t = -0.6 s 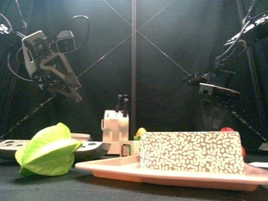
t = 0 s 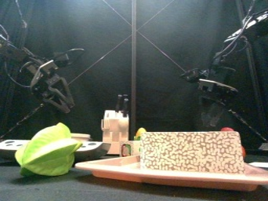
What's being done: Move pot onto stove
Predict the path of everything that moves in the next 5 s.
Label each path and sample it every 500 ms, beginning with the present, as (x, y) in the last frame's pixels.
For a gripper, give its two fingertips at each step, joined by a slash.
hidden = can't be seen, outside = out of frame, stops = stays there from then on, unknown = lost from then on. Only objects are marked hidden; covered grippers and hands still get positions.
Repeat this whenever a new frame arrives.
white pot with gray handles: (70, 144) (70, 144) (70, 144) (70, 143) (69, 143) (67, 136) (69, 130) (66, 121) (64, 94) (63, 95) (64, 108)
left gripper: (73, 105)/(68, 112) (70, 116)/(63, 121) (68, 127)/(58, 131) (65, 136)/(55, 138) (61, 139)/(58, 140) (60, 132)/(57, 132) (63, 126)/(60, 127) (60, 118)/(57, 118) (58, 93)/(55, 94) (57, 94)/(55, 95) (60, 105)/(57, 106)
right gripper: (205, 125)/(214, 125) (197, 114)/(204, 117) (189, 102)/(194, 108) (184, 94)/(187, 102) (186, 98)/(190, 106) (187, 100)/(191, 108) (187, 102)/(191, 110) (187, 103)/(192, 111) (187, 104)/(192, 112) (187, 106)/(192, 114) (188, 109)/(193, 117)

